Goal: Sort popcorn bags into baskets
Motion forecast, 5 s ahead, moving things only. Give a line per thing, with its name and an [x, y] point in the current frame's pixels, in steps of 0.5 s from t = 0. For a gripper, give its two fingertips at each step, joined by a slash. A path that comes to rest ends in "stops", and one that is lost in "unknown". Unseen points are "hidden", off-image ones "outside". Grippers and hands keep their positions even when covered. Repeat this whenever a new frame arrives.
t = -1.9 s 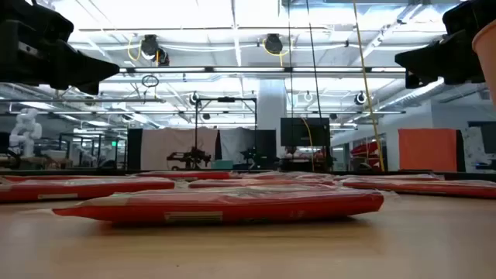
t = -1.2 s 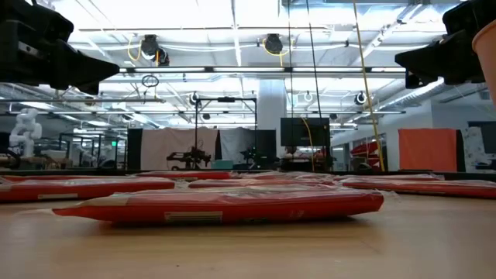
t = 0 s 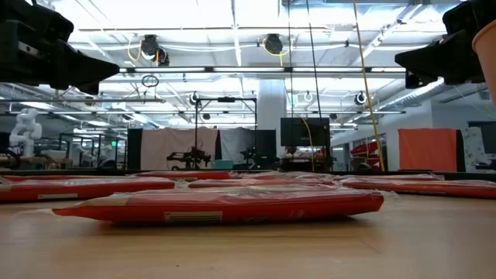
robot's left gripper: [119, 72]/[117, 71] [119, 72]/[117, 71] [119, 72]/[117, 71] [119, 72]/[118, 71] [119, 72]/[118, 71] [121, 59]/[119, 58] [121, 59]/[119, 58] [121, 59]/[119, 58] [122, 50]/[121, 48] outside [150, 27]/[148, 25]
robot's right gripper: [397, 77]/[397, 77] [397, 77]/[397, 77] [397, 77]/[397, 77] [397, 77]/[397, 77] [396, 63]/[396, 63] [393, 50]/[393, 50] [376, 2]/[376, 2] outside [322, 21]/[322, 21] [335, 67]/[335, 67] [364, 91]/[365, 93]

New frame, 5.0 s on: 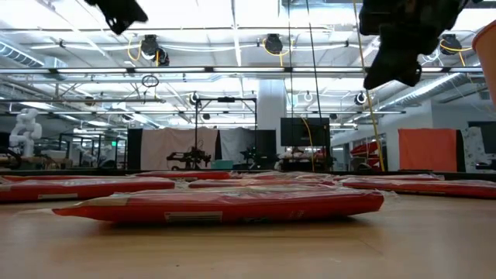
red popcorn bag: [425, 188] [425, 188] [424, 187] [422, 186] [412, 179] [366, 144] [319, 109] [305, 100] [299, 97] [293, 95] [245, 65]
red popcorn bag: [82, 189] [82, 189] [82, 189] [82, 189] [81, 189] [76, 189] [71, 188] stops
red popcorn bag: [262, 185] [262, 185] [262, 185] [262, 185] [260, 185] [251, 185] [242, 185] stops
robot's left gripper: [150, 27]/[148, 25] [181, 38]/[180, 36] [199, 33]/[197, 31] [202, 27]/[201, 25] [205, 28]/[203, 26] [210, 32]/[209, 31] [251, 70]/[253, 59] [263, 95]/[271, 89] [269, 116]/[270, 113] [252, 104]/[252, 103] [198, 78]/[195, 77]
robot's right gripper: [364, 91]/[365, 93] [454, 134]/[452, 139] [493, 175]/[480, 169] outside/[490, 214] [442, 182]/[442, 182] [355, 107]/[355, 107] [321, 55]/[321, 55] [316, 54]/[316, 54] [310, 51]/[310, 51] [311, 47]/[312, 49] [311, 30]/[313, 41]

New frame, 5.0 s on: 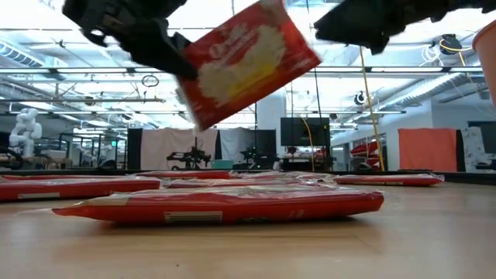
red popcorn bag: [245, 65] [217, 31] [197, 34] [177, 37] [175, 39] [180, 42] [109, 41] [64, 44] [59, 49] [74, 54] [108, 65]
robot's left gripper: [198, 78]/[195, 77] [186, 49]/[181, 50] [150, 15]/[142, 14] [148, 11]/[140, 6] [186, 26]/[176, 20] [169, 20]/[157, 13] [130, 7]/outside [84, 56]/[71, 47] [98, 94]/[87, 87] [113, 84]/[102, 77] [107, 81]/[96, 73]
robot's right gripper: [311, 30]/[313, 41] [261, 16]/[255, 12] outside outside outside outside outside outside outside [221, 60]/outside [153, 54]/outside

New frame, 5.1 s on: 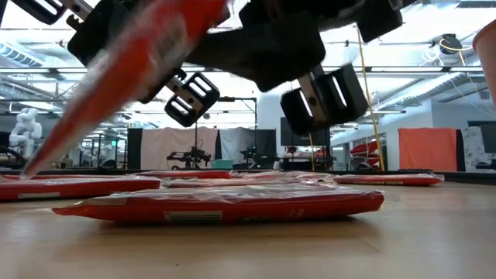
red popcorn bag: [130, 71] [133, 78] [137, 71] [199, 54] [261, 37] [261, 43] [266, 41] [276, 35] [286, 29] [372, 13] hidden
robot's left gripper: [111, 86]/[100, 78] [167, 134]/[151, 122] [204, 38]/[186, 6] outside outside [252, 10]/[262, 3] outside outside outside outside outside
robot's right gripper: [160, 68]/[134, 12] [158, 82]/[153, 74] [165, 73]/[162, 67] [234, 22]/[233, 20] [261, 6]/[261, 8] [265, 9]/[265, 11] outside/[289, 10] outside outside outside outside

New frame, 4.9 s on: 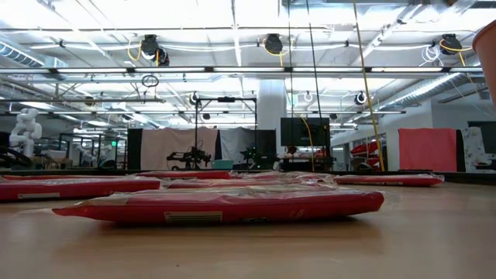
orange plastic basket: [488, 62] [488, 62] [488, 62] [488, 62] [488, 62] [488, 62] [486, 72] [481, 93] [478, 106] [473, 112] [469, 115]
robot's left gripper: outside outside outside outside outside [234, 2]/outside [234, 7]/outside [236, 10]/outside [242, 13]/outside outside outside

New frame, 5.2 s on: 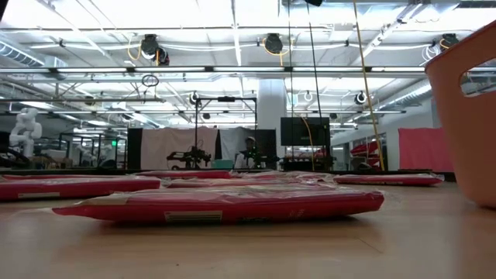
orange plastic basket: [468, 115] [472, 114] [472, 114] [472, 114] [451, 115] stops
robot's left gripper: outside outside outside [370, 18]/outside [350, 19]/outside [266, 46]/[295, 40] [243, 92]/[261, 92] [172, 135]/[185, 140] [72, 145]/[77, 146] outside outside
robot's right gripper: outside outside outside outside [470, 36]/[447, 46] outside [373, 23]/[370, 25] [377, 27]/[372, 32] [346, 47]/[343, 51] [357, 38]/[352, 44] [364, 47]/[358, 51]

